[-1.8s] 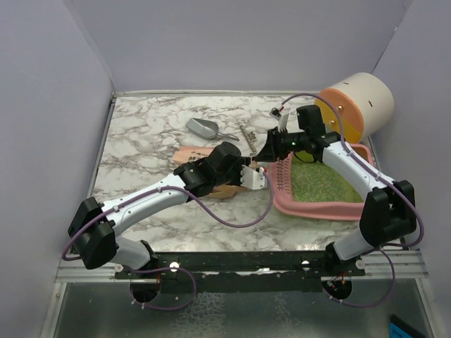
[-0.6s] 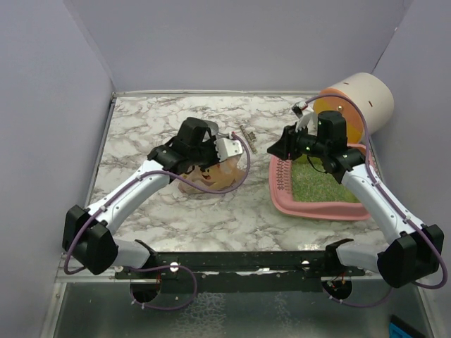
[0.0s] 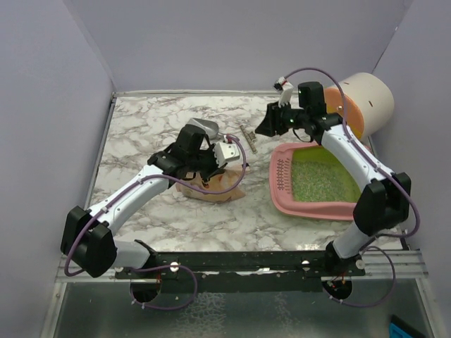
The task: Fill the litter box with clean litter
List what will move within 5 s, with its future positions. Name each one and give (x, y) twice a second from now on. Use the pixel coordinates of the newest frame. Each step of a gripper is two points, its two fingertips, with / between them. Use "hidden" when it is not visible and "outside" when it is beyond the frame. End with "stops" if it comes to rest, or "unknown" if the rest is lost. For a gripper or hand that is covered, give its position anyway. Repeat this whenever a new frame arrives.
long thin bag clip: (248, 139) (248, 139) (248, 139) (247, 139) (253, 137) (260, 137) (258, 169) (248, 199) (244, 204) (242, 204) (239, 206)
robot's left gripper: (225, 171)/(225, 171) (220, 140)/(225, 147) (209, 138)/(216, 145) (209, 139)/(216, 145) (209, 139)/(218, 147) (213, 132)/(233, 150) (207, 147)/(223, 166) (216, 170)/(226, 189) (228, 187)/(230, 199) (232, 195)/(232, 198) (229, 198)/(229, 199)
robot's right gripper: (256, 131)/(261, 128) (247, 125)/(253, 124) (250, 133)/(256, 132) (249, 140)/(256, 139) (253, 140)/(253, 140) (269, 117)/(269, 117) (266, 174)/(266, 174) (255, 200)/(255, 199) (251, 203)/(251, 202) (250, 203)/(250, 202) (249, 208)/(247, 201)

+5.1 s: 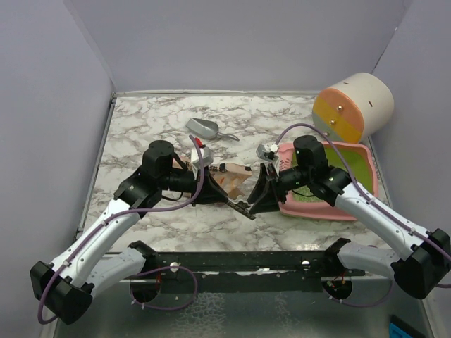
long thin bag clip: (238, 207) (238, 216) (238, 220) (241, 216) (245, 209) (242, 197) (237, 162) (239, 158) (239, 163) (236, 166) (233, 170)
robot's left gripper: (229, 198)/(229, 199) (227, 200)/(227, 200) (226, 209)/(226, 209) (230, 204)/(230, 205) (234, 197)/(234, 197) (230, 179)/(233, 190) (195, 151)/(208, 170) (197, 153)/(204, 173) (190, 149)/(195, 169) (192, 161)/(192, 163) (193, 164)/(193, 164)
robot's right gripper: (249, 209)/(247, 201) (250, 207)/(248, 198) (248, 201)/(247, 191) (250, 205)/(248, 194) (248, 206)/(247, 197) (246, 196)/(246, 195) (241, 156)/(241, 154) (239, 156)/(240, 154) (243, 159)/(243, 157) (242, 160)/(243, 158) (237, 166)/(237, 164)

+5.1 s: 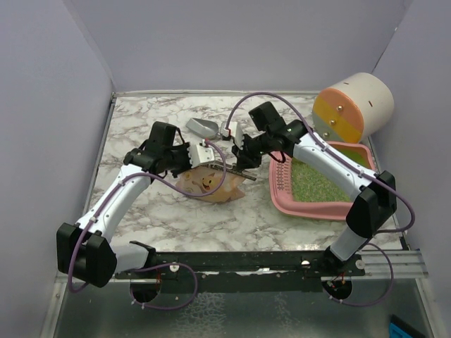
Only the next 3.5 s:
long thin bag clip: (233, 171) (225, 171) (219, 176) (221, 173) (215, 169) stops
robot's left gripper: (193, 164)/(193, 165) (194, 164)/(194, 165) (195, 165)/(195, 166) (196, 163)/(196, 163) (198, 150)/(200, 154) (196, 143)/(199, 145) (157, 148)/(184, 150) (153, 154)/(177, 149)
robot's right gripper: (236, 167)/(237, 166) (226, 168)/(227, 166) (221, 173)/(221, 171) (221, 176)/(223, 170) (227, 167)/(231, 155) (257, 158)/(262, 153) (271, 165)/(278, 160) (272, 171)/(279, 166)

